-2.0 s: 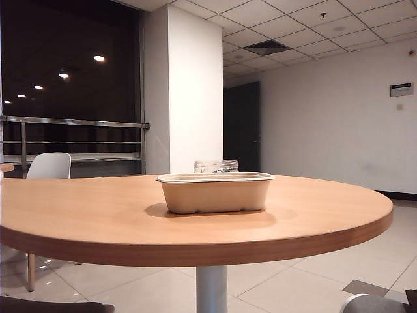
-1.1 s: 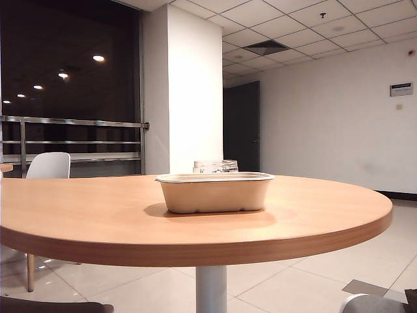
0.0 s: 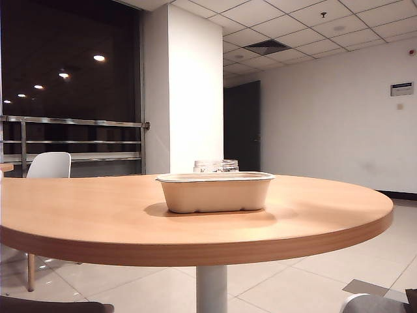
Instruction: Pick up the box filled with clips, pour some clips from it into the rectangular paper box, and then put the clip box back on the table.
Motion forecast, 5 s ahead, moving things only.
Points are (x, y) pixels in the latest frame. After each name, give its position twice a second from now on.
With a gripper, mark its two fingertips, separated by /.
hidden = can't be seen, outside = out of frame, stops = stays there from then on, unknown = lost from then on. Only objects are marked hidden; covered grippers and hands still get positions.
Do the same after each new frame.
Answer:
clear plastic jar of clips: (216, 177) (216, 177) (216, 177) (216, 177) (216, 177) (216, 177) (220, 177) (222, 175) (224, 149) (232, 103) (219, 120)
robot's left gripper: outside (96, 24)/(96, 23) (113, 77)/(135, 59) (111, 77)/(133, 60) (111, 77)/(133, 60) (111, 77)/(133, 60) (111, 77)/(133, 60) (111, 77)/(133, 60) (111, 77)/(133, 60) (112, 77)/(134, 60) (117, 75)/(138, 56)
robot's right gripper: outside (295, 35)/(295, 35) (244, 93)/(260, 106) (215, 139)/(231, 150) (222, 163)/(247, 173) (227, 164)/(249, 171) (232, 168)/(238, 170) (234, 174)/(236, 174) (241, 145)/(241, 145) (238, 103)/(239, 103) (227, 110)/(227, 110)

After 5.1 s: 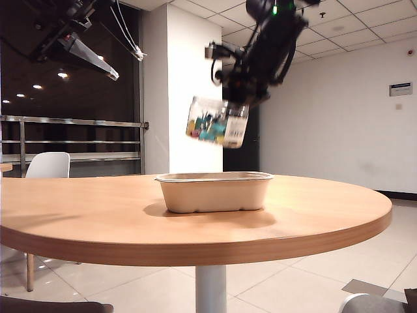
clear plastic jar of clips: (217, 123) (215, 120) (214, 141) (217, 133) (216, 129) (213, 131) (212, 140) (213, 133) (214, 108) (215, 110) (217, 110)
robot's left gripper: (117, 74)/(138, 56) (118, 74)/(139, 56) (118, 74)/(139, 56) (142, 87)/(150, 80) (167, 108)/(167, 107) (200, 122)/(200, 121) (186, 135)/(187, 135) (202, 123)/(202, 122) (201, 132)/(201, 131) (192, 148)/(192, 148) (194, 150)/(194, 149)
robot's right gripper: (226, 119)/(226, 119) (225, 112)/(226, 112) (208, 118)/(209, 116) (214, 110)/(214, 109) (214, 105)/(215, 103) (211, 104)/(212, 103) (209, 113)/(210, 112) (207, 110)/(207, 109) (208, 79)/(208, 78) (212, 84)/(213, 82) (213, 84)/(213, 83)

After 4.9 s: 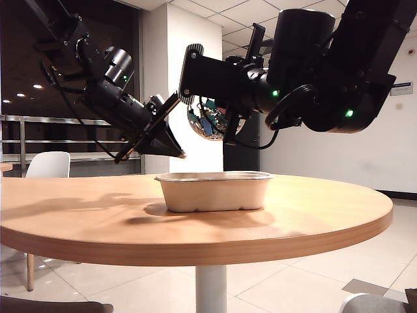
clear plastic jar of clips: (216, 111) (221, 106) (224, 98) (223, 98) (221, 126) (226, 109) (265, 105) (261, 139) (253, 163) (255, 173) (257, 177)
robot's left gripper: (187, 157)/(187, 156) (206, 126)/(206, 125) (208, 119)/(209, 118) (208, 118)/(208, 118) (197, 122)/(197, 122) (190, 89)/(191, 88) (158, 24)/(159, 23) (154, 13)/(154, 12) (154, 15)/(154, 15) (153, 16)/(153, 16) outside
robot's right gripper: (213, 84)/(213, 83) (216, 77)/(216, 76) (213, 70)/(213, 68) (213, 71)/(213, 69) (222, 102)/(223, 101) (231, 90)/(232, 89) (280, 94)/(281, 93) (284, 150)/(285, 150) (265, 157)/(266, 157) (267, 164)/(275, 162) (275, 102)/(275, 102)

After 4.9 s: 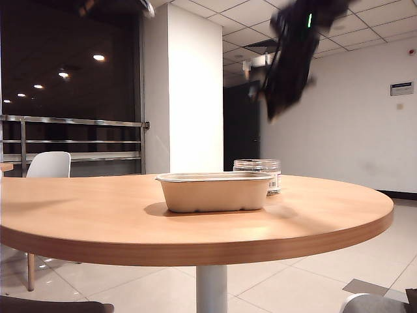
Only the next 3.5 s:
robot's left gripper: (148, 6)/(149, 6) outside outside outside outside outside outside outside
robot's right gripper: (270, 119)/(271, 119) (284, 26)/(284, 26) outside outside outside outside outside outside

